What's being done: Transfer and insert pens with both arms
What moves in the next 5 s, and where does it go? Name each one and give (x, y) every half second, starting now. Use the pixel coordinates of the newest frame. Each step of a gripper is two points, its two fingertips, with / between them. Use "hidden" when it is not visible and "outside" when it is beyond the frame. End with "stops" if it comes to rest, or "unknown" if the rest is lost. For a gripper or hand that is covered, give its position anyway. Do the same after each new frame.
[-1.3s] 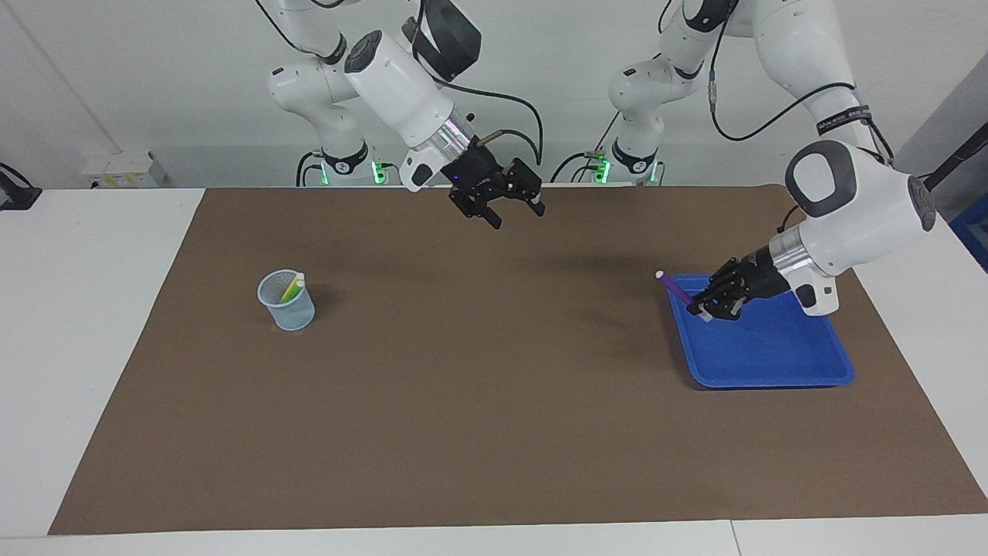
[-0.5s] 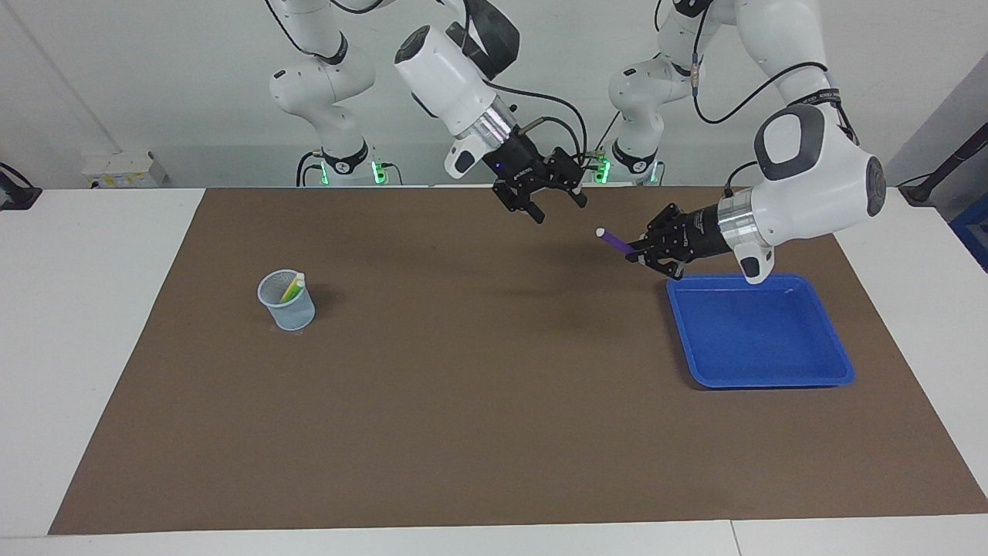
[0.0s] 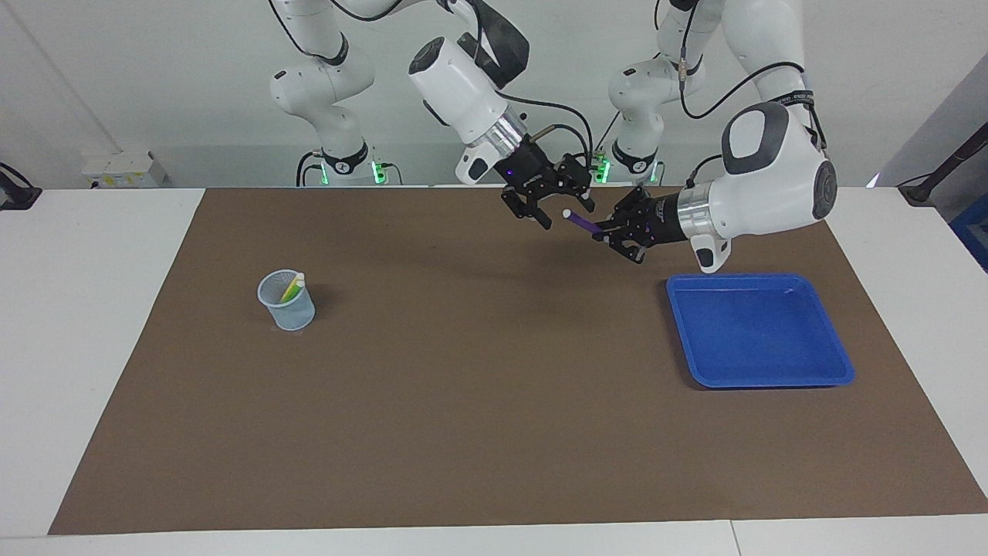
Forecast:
purple pen: (588, 226) (577, 218) (574, 216) (574, 216) (574, 216) (574, 216) (574, 216) (573, 216) (569, 217) (516, 230) (386, 230)
robot's left gripper: (598, 239)/(598, 231) (585, 230)/(586, 222) (582, 228)/(583, 220) (581, 227)/(582, 219) (580, 228)/(581, 219) (580, 228)/(581, 220) (580, 228)/(581, 220) (578, 227)/(579, 219) (578, 229)/(580, 215) (595, 244)/(600, 201) (640, 257)/(650, 221)
robot's right gripper: (553, 224)/(593, 208) (548, 234)/(585, 220) (552, 231)/(589, 216) (553, 229)/(587, 216) (550, 228)/(584, 216) (544, 224)/(579, 211) (551, 222)/(578, 212) (564, 217)/(572, 214) (563, 219)/(571, 216) (506, 239)/(514, 236) (391, 237)/(400, 233)

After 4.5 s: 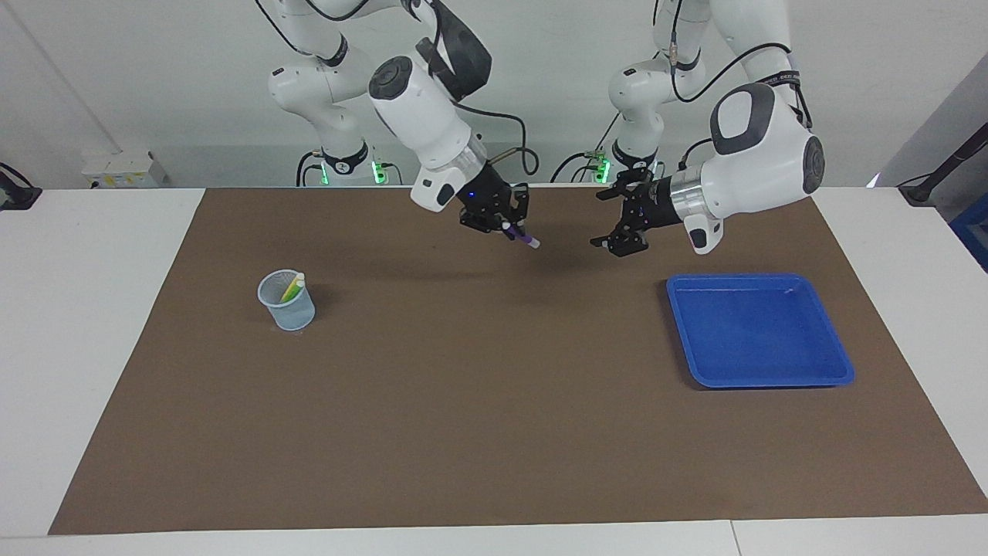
purple pen: (516, 230) (384, 230) (324, 255) (287, 276) (284, 288) (290, 298) stops
robot's left gripper: (595, 244)/(600, 201) (641, 258)/(650, 221) (689, 260)/(712, 234) (751, 264)/(779, 244) (760, 274)/(795, 254) (775, 262)/(816, 247) (783, 220)/(829, 211) (765, 204)/(815, 199) (758, 207)/(809, 202) stops
robot's right gripper: (505, 239)/(513, 236) (391, 237)/(399, 233) (311, 254)/(318, 249) (286, 277)/(292, 271) (281, 286)/(288, 279) (261, 283)/(294, 254) (270, 229)/(319, 205) (271, 211)/(325, 192) (266, 222)/(320, 207) (262, 227)/(316, 213) (240, 226)/(297, 215)

